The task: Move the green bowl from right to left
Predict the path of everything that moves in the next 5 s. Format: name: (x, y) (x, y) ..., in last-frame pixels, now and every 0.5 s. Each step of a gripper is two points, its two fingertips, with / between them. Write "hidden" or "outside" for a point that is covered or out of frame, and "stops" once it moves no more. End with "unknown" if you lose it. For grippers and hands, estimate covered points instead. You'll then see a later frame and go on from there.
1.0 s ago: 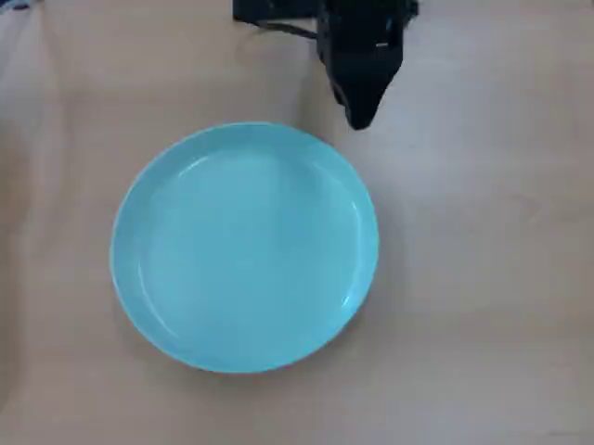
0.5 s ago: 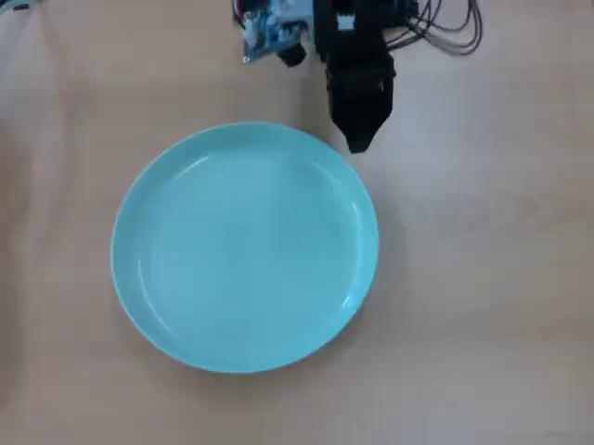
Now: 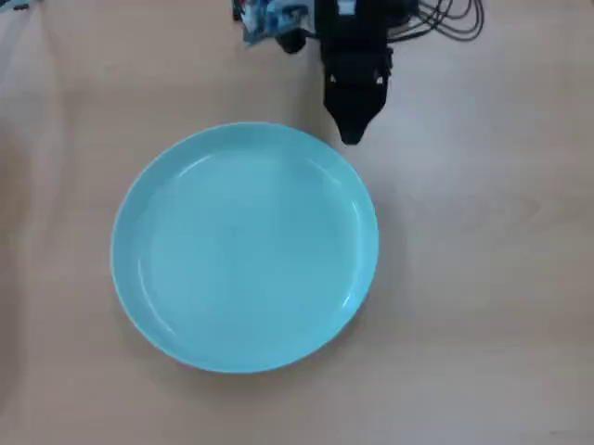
turquoise shallow bowl: (245, 248) (245, 248) (245, 248) (245, 248) (245, 248) (247, 247) (254, 244) (274, 250) (370, 262) (467, 273) (550, 215)
black robot gripper: (350, 144)/(351, 139) (334, 131)/(355, 108) (323, 160)/(352, 131) (325, 174)/(352, 144) (327, 187)/(355, 158) (331, 190)/(355, 164) (346, 181)/(353, 170) (357, 181)/(365, 170) (418, 173)/(427, 161) (479, 164)/(488, 153) (525, 109)/(533, 97)

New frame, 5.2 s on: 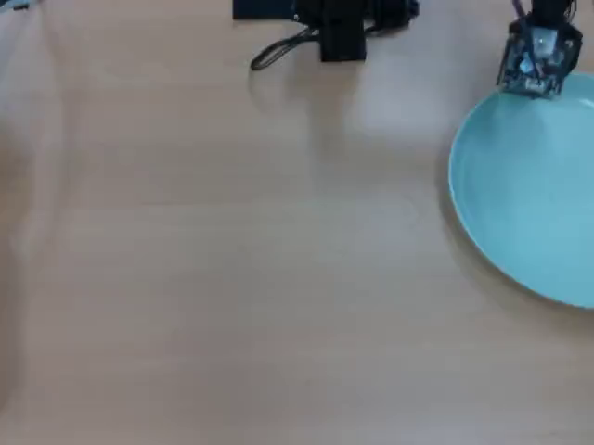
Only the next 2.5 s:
turquoise shallow bowl: (583, 191) (592, 169) (592, 173) stops
black robot gripper: (543, 87)/(550, 74) (552, 76)/(559, 63) (546, 85)/(559, 66) (542, 93)/(560, 64) (535, 76)/(546, 59) (451, 126)/(448, 119)

